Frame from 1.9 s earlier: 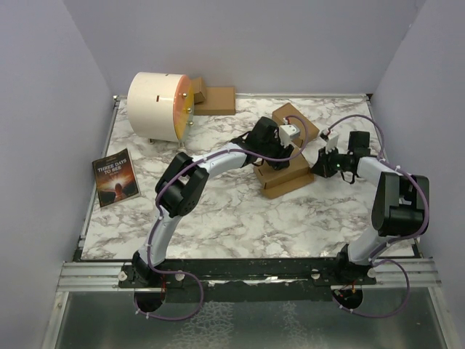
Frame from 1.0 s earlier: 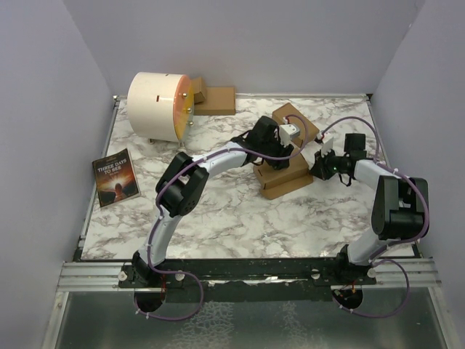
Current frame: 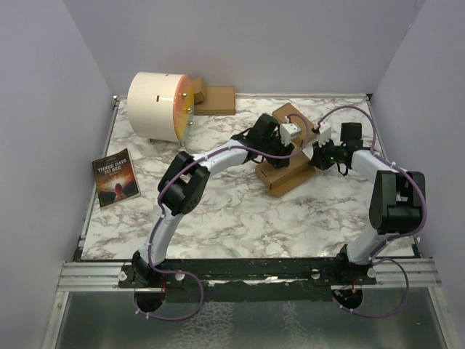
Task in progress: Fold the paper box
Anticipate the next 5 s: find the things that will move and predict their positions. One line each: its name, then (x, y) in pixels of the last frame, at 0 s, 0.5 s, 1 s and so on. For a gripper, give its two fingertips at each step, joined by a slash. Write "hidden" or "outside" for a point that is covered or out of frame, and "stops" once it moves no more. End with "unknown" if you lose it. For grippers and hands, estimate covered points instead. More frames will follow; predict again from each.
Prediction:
robot's right gripper: (309, 163)/(310, 162) (309, 164)/(311, 163) (309, 164)/(312, 162) (313, 164)/(319, 160) (313, 171)/(317, 168) (314, 171)/(316, 169) (314, 170)/(315, 170) (314, 168)/(315, 167) (312, 159)/(313, 159) (311, 162)/(316, 159) (313, 158)/(319, 154)

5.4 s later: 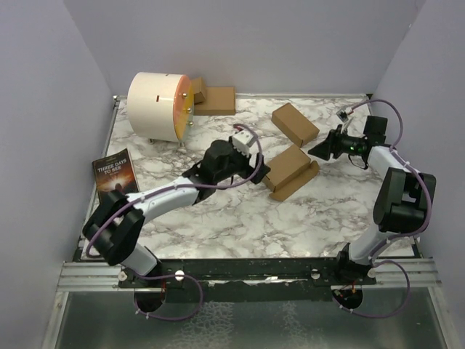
brown cardboard box with flap: (289, 172) (288, 172) (288, 173) (286, 177) (281, 180) (277, 180) stops
robot's left gripper: (252, 156)/(269, 168) (239, 177)/(254, 179) (253, 179)/(267, 177) (251, 179)/(266, 179) (247, 170)/(263, 172) (239, 165)/(255, 170) (257, 147)/(271, 154) (263, 148)/(275, 159) (267, 151)/(276, 163) (259, 149)/(269, 159) (256, 147)/(265, 160)
robot's right gripper: (309, 151)/(315, 147) (306, 155)/(311, 153) (308, 158)/(310, 158) (306, 168)/(308, 168) (304, 174)/(307, 173) (306, 168)/(310, 166) (306, 183)/(311, 182) (307, 183)/(310, 184) (308, 183)/(310, 183) (310, 174)/(317, 171) (308, 186)/(312, 183)

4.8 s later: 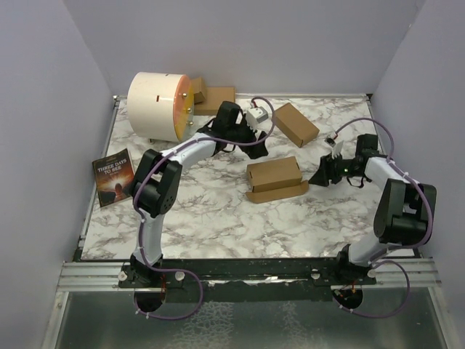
brown cardboard box with flap: (276, 180) (276, 180) (276, 179) (274, 176) (272, 175) (270, 175) (270, 175) stops
robot's left gripper: (257, 141)/(267, 153) (259, 141)/(267, 155) (259, 143)/(267, 157) (255, 141)/(265, 152) (254, 141)/(265, 148) (256, 148)/(265, 155) (256, 150)/(266, 157) (259, 150)/(268, 157) (260, 154)/(269, 160) stops
robot's right gripper: (310, 181)/(316, 178) (306, 188)/(308, 187) (305, 187)/(306, 186) (304, 175)/(304, 175) (302, 174)/(302, 174) (301, 174)/(302, 174) (299, 173)/(300, 172) (299, 173)/(299, 172) (295, 174)/(296, 174) stops

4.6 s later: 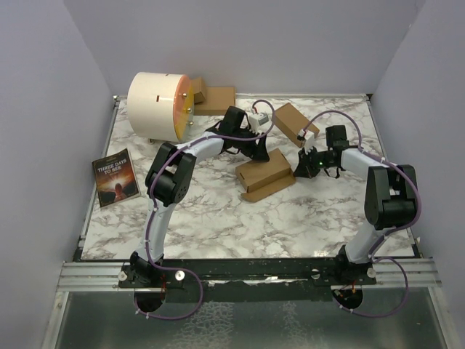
robot's left gripper: (261, 154)/(269, 159) (262, 155)/(269, 161) (263, 156)/(270, 163) (264, 156)/(270, 162) (264, 156)/(270, 162) (264, 156)/(270, 163) (265, 157)/(271, 163) (268, 159)/(273, 166) stops
robot's right gripper: (293, 175)/(294, 174) (293, 173)/(294, 172) (291, 167)/(292, 166) (298, 170)/(301, 167) (296, 178)/(298, 175) (295, 177)/(296, 176) (295, 176)/(296, 176) (296, 176)/(296, 175) (296, 174)/(297, 174) stops

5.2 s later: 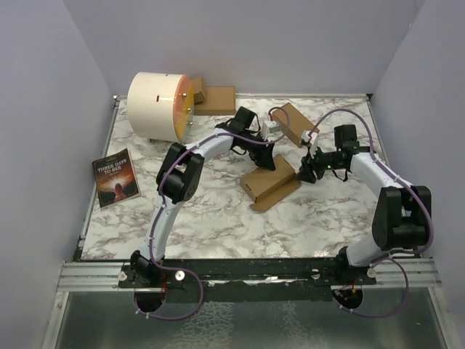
robot's right gripper: (296, 178)/(299, 170) (297, 178)/(301, 160) (297, 182)/(301, 176) (299, 179)/(300, 177) (299, 179)/(300, 178) (298, 177)/(299, 177) (296, 172)/(297, 171) (297, 174)/(299, 170) (299, 180)/(301, 176) (300, 180)/(301, 179) (301, 181)/(301, 180)

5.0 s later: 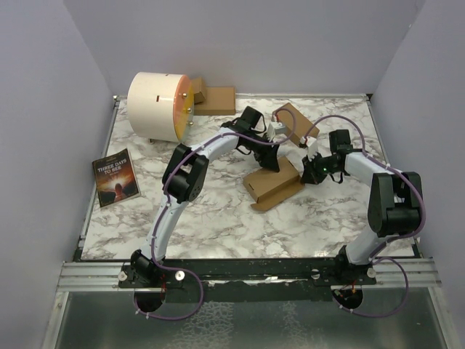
brown cardboard box with flap: (274, 183) (275, 183) (274, 182) (274, 181) (272, 179) (271, 179) (270, 179) (269, 179) (267, 179) stops
robot's left gripper: (275, 164)/(278, 170) (274, 162)/(280, 170) (256, 151)/(266, 156) (250, 160)/(260, 161) (253, 167)/(262, 166) (260, 169)/(267, 168) (264, 167)/(268, 166) (265, 166)/(267, 166) (262, 167)/(261, 165) stops
robot's right gripper: (301, 181)/(301, 180) (301, 180)/(302, 180) (301, 176)/(302, 175) (301, 175)/(301, 174) (300, 166)/(300, 166) (298, 163)/(298, 162) (296, 159)/(296, 158) (295, 159)/(296, 158) (294, 162)/(294, 161) (290, 164)/(290, 163) (289, 167)/(290, 165)

